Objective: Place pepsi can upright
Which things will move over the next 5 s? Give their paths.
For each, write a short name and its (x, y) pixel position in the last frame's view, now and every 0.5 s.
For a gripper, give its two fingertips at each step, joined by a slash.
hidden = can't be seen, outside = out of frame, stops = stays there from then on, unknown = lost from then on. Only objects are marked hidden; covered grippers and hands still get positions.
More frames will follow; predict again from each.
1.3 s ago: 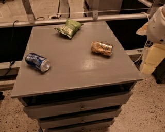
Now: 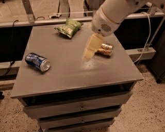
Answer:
blue pepsi can: (38, 62) (38, 62) (38, 62) (38, 62) (38, 62) (38, 60) (38, 58) (39, 54) (39, 49) (39, 45) (42, 42)
robot gripper: (86, 60)/(87, 52) (64, 63)/(68, 54) (42, 65)/(48, 55) (26, 68)/(35, 57) (20, 71)/(35, 58) (24, 68)/(36, 56) (27, 65)/(37, 54) (29, 60)/(38, 51) (27, 53)/(34, 45) (25, 46)/(33, 38) (29, 41)/(36, 32)

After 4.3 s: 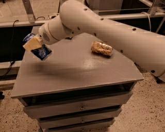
blue pepsi can: (38, 47) (41, 43) (43, 43) (44, 46) (47, 50) (50, 54) (53, 57) (55, 58) (57, 59) stops
robot gripper: (24, 48)/(32, 39) (27, 43)/(35, 34) (30, 43)/(37, 34) (32, 47)/(39, 36) (35, 50)/(42, 39) (39, 54)/(46, 43) (43, 58)/(49, 46) (46, 62)/(55, 46) (49, 67)/(61, 47) (53, 72)/(68, 46) (64, 68)/(78, 38)

